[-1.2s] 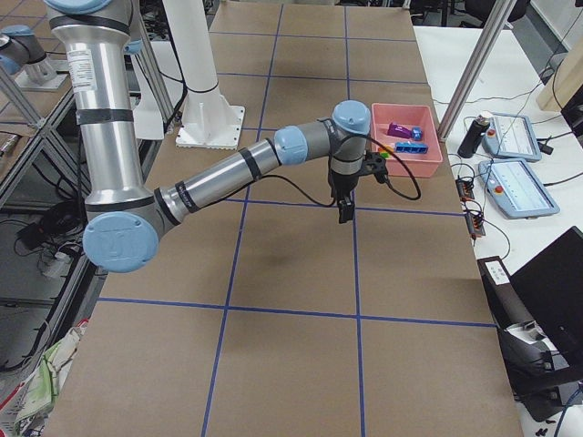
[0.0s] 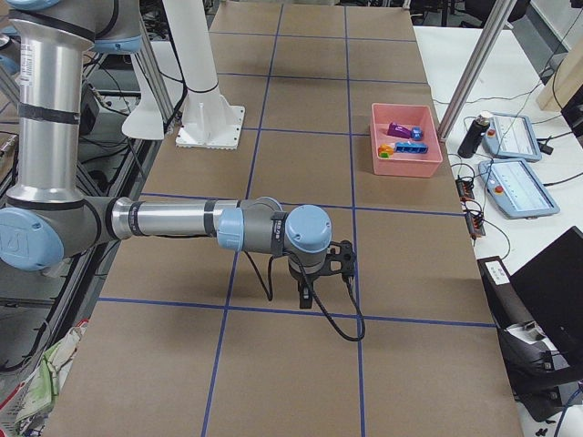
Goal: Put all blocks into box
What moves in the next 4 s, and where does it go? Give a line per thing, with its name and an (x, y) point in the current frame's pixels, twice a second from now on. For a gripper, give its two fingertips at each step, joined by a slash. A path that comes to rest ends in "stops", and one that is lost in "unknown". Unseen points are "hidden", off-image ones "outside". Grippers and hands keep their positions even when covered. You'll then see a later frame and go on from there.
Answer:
robot's left gripper: outside outside stops
robot's right gripper: (304, 266)/(305, 300) (302, 271)/(302, 305) (301, 273)/(300, 306) (300, 275)/(300, 309) (301, 281)/(301, 315) (305, 281)/(305, 314) stops

